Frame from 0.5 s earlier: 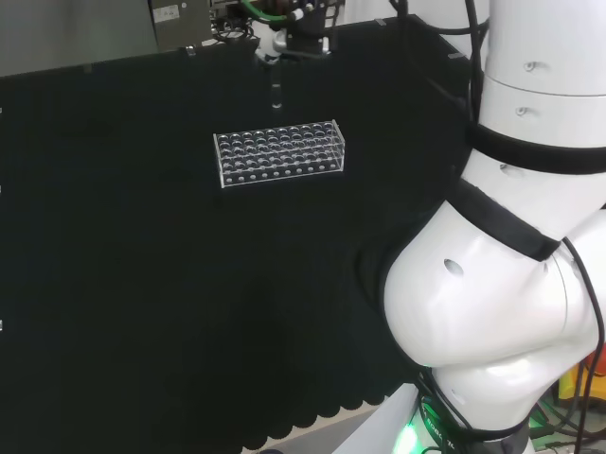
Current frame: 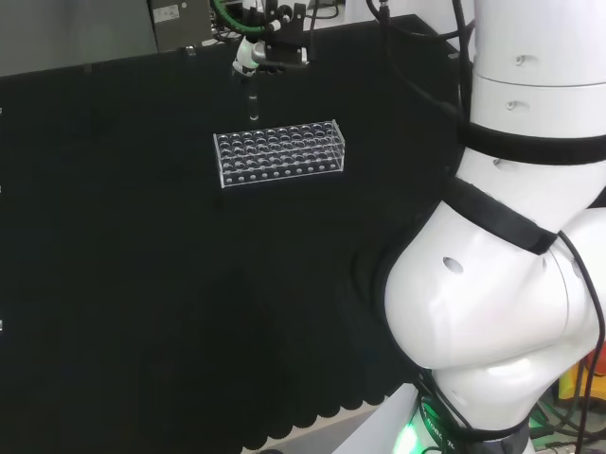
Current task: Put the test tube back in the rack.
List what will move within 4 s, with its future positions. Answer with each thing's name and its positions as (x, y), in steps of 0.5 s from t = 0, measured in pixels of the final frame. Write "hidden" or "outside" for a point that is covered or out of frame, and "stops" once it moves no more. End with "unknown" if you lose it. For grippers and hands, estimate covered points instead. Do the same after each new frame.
clear test tube: (253, 96) (252, 108) (251, 119) (251, 129) (251, 133) (250, 147) (252, 155) (251, 156) (245, 149)
robot's hand: (245, 73) (239, 93) (241, 105) (244, 107) (245, 113) (244, 125) (243, 138) (242, 144) (247, 122)

